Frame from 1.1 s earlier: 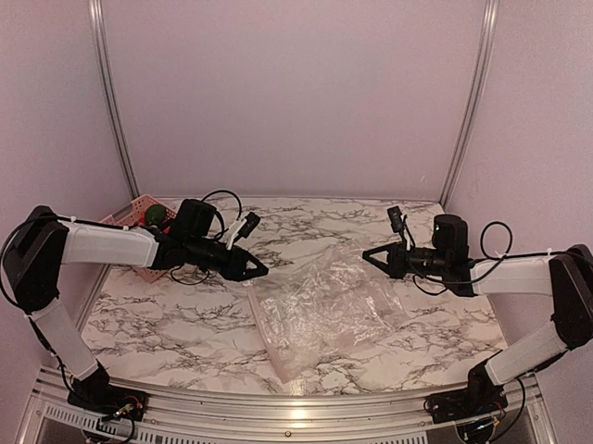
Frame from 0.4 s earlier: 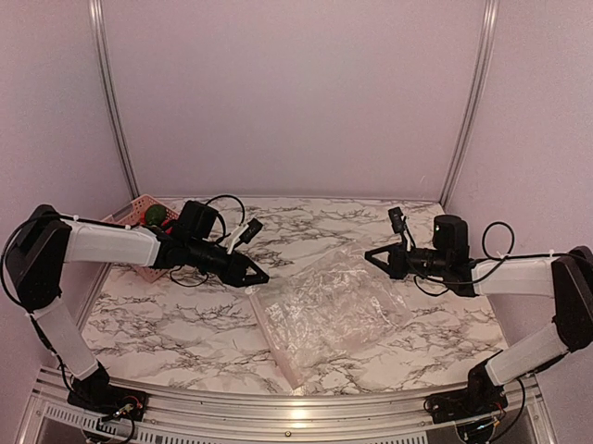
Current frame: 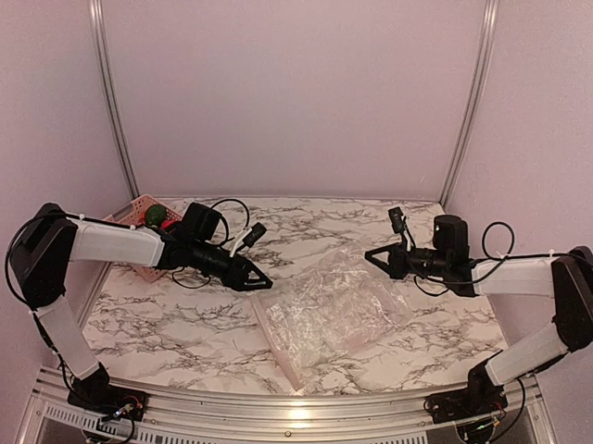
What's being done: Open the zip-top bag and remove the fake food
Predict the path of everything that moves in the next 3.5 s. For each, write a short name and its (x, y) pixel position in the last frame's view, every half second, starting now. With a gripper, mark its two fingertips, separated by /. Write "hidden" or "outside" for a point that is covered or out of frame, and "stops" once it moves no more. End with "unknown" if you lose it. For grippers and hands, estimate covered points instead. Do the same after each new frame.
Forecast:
clear zip-top bag: (328, 310) (331, 310) (333, 305) (337, 282) (344, 275) stops
robot's left gripper: (265, 281)/(271, 286) (269, 290)/(270, 291) (272, 264)/(274, 265) (236, 217)/(256, 218) (210, 212)/(237, 211) (172, 195)/(198, 184) (171, 233)/(197, 223) unknown
robot's right gripper: (366, 256)/(366, 256) (368, 253)/(368, 253) (382, 255)/(382, 255) (382, 243)/(382, 243) (396, 232)/(409, 238) (408, 198)/(427, 203) (386, 227)/(405, 225) unknown

